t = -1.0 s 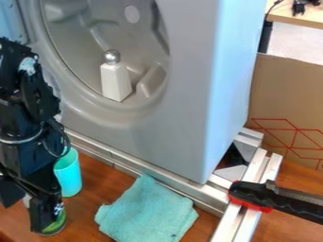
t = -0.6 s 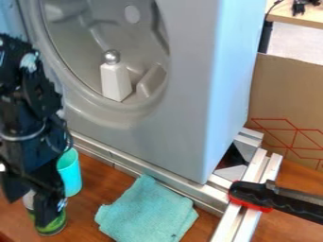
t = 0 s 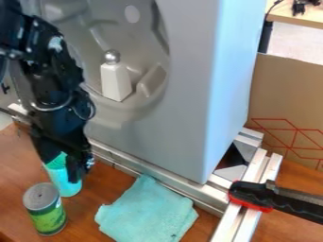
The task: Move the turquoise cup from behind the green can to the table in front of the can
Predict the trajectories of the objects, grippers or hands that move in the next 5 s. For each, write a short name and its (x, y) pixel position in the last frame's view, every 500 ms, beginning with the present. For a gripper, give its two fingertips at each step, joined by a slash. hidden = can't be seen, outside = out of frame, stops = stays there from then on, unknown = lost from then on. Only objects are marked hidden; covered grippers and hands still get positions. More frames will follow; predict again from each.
turquoise cup: (64, 173) (64, 173) (64, 173) (64, 173) (64, 182) (64, 207) (63, 232) (62, 240) stops
black robot gripper: (48, 162)/(74, 181) (58, 158)/(82, 178) (62, 167)/(86, 187) (62, 168)/(78, 185) (63, 169)/(72, 180) outside outside outside outside outside outside

